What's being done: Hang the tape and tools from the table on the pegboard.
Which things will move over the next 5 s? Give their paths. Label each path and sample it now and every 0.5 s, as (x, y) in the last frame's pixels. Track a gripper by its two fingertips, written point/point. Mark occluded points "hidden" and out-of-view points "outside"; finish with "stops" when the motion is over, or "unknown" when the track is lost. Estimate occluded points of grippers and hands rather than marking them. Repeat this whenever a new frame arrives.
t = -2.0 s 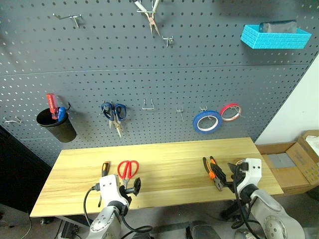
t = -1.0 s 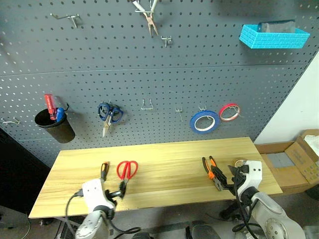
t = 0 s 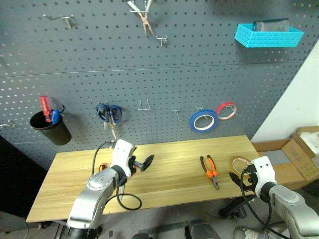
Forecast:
yellow tape roll: (241, 166) (240, 157) (242, 151) (244, 150) (242, 149) (224, 147) (201, 129) (183, 118) (183, 120) (181, 114) (183, 112)
orange and black pliers: (210, 171) (209, 164) (212, 159) (213, 158) (214, 159) (212, 163) (211, 166) (214, 168) (214, 168) (213, 166) (215, 164)
red-handled scissors: (125, 177) (120, 173) (120, 168) (121, 167) (122, 166) (123, 170) (123, 171) (128, 171) (127, 171) (127, 170) (126, 168)
black and orange screwdriver: (101, 182) (96, 179) (95, 174) (95, 173) (98, 172) (98, 176) (99, 178) (103, 175) (103, 175) (103, 175) (101, 173)
left gripper: (154, 155)/(136, 147) (191, 162)/(182, 145) (209, 166)/(204, 144) (213, 165)/(209, 143) (211, 171)/(207, 147) (186, 167)/(175, 148) (169, 162)/(152, 150) (164, 152)/(147, 142) (166, 158)/(151, 146) (167, 180)/(154, 163) (169, 182)/(159, 161)
right gripper: (229, 172)/(246, 169) (224, 167)/(241, 160) (225, 159)/(240, 153) (230, 153)/(242, 151) (235, 155)/(239, 153) (213, 159)/(216, 154) (191, 145)/(194, 138) (176, 134)/(178, 127) (181, 147)/(187, 136) (192, 166)/(205, 152) (202, 154)/(216, 148)

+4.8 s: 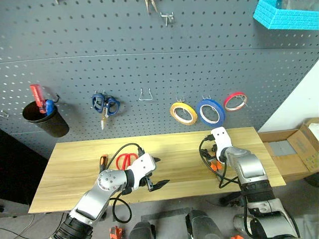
orange and black pliers: (215, 165) (215, 161) (216, 161) (213, 159) (173, 125) (165, 101) (158, 77) (153, 73) (152, 76) (153, 78) (155, 85)
black and orange screwdriver: (102, 174) (100, 171) (100, 170) (100, 169) (104, 169) (105, 170) (107, 171) (108, 171) stops
left gripper: (169, 180)/(160, 159) (167, 185)/(158, 164) (169, 184)/(159, 163) (171, 182)/(162, 161) (168, 162)/(150, 147) (158, 143)/(136, 131) (148, 123)/(123, 115) (144, 118)/(119, 110) (146, 119)/(121, 111) stops
right gripper: (202, 154)/(215, 147) (202, 155)/(217, 149) (205, 154)/(217, 149) (204, 151)/(213, 147) (167, 123)/(176, 116) (158, 94)/(170, 88) (148, 64)/(163, 59) (143, 59)/(159, 53) (142, 64)/(158, 58) (143, 66)/(159, 59) (143, 79)/(159, 68)

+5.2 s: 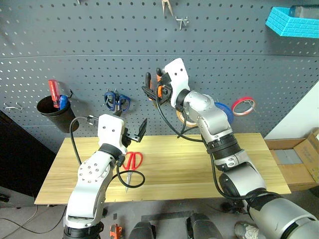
yellow tape roll: (189, 115) (191, 115) (191, 115) (194, 109) (194, 107) (196, 108) (197, 108) (198, 114) (198, 116) (195, 116) (194, 117)
orange and black pliers: (155, 88) (156, 88) (155, 87) (157, 80) (156, 77) (158, 77) (160, 77) (165, 85) (165, 89) (162, 89) (162, 90)
red-handled scissors: (132, 168) (132, 168) (132, 167) (132, 162) (132, 161) (134, 162) (136, 162) (120, 121) (121, 113) (124, 110) (124, 110)
black and orange screwdriver: (110, 170) (110, 170) (110, 169) (108, 164) (108, 163) (109, 162) (110, 161) (114, 165) stops
left gripper: (147, 118)/(122, 110) (146, 131)/(123, 123) (138, 157)/(116, 156) (139, 171)/(116, 170) (137, 169)/(120, 168) (134, 171)/(124, 170) (132, 172)/(129, 171) (114, 132)/(110, 131) (116, 124)/(112, 123) (122, 121)/(114, 118) (122, 159)/(100, 157)
right gripper: (142, 87)/(159, 74) (158, 101)/(176, 84) (171, 159)/(177, 137) (164, 167)/(168, 144) (166, 183)/(168, 158) (166, 176)/(170, 152) (166, 170)/(171, 146) (157, 132)/(171, 114) (156, 122)/(170, 105) (158, 121)/(172, 105) (158, 135)/(173, 116)

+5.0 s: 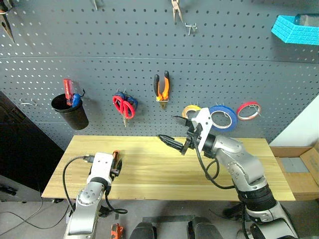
yellow tape roll: (194, 117) (196, 112) (195, 105) (195, 101) (197, 100) (197, 101) (197, 103) (202, 110) (195, 109) (191, 109) (192, 109)
orange and black pliers: (162, 90) (161, 82) (156, 73) (154, 67) (155, 64) (156, 66) (158, 68) (168, 77) (160, 78) stops
red-handled scissors: (124, 110) (119, 104) (112, 98) (107, 94) (106, 92) (107, 93) (109, 94) (123, 97) (115, 98) stops
black and orange screwdriver: (113, 168) (111, 163) (106, 161) (104, 159) (103, 157) (100, 149) (99, 138) (42, 50) (56, 42) (43, 58) (36, 69)
left gripper: (122, 159)/(100, 157) (107, 157)/(84, 155) (109, 150)/(88, 149) (110, 146)/(93, 145) (108, 142)/(100, 142) (107, 135)/(99, 134) (106, 127)/(98, 125) (45, 36)/(32, 33) (60, 24)/(49, 24) (43, 41)/(32, 41) (34, 54)/(23, 54)
right gripper: (158, 135)/(173, 116) (146, 154)/(156, 134) (147, 155)/(158, 135) (148, 155)/(159, 134) (147, 154)/(158, 134) (146, 147)/(158, 127) (145, 138)/(157, 118) (118, 108)/(133, 88) (116, 101)/(134, 82) (115, 104)/(132, 84) (116, 105)/(133, 85)

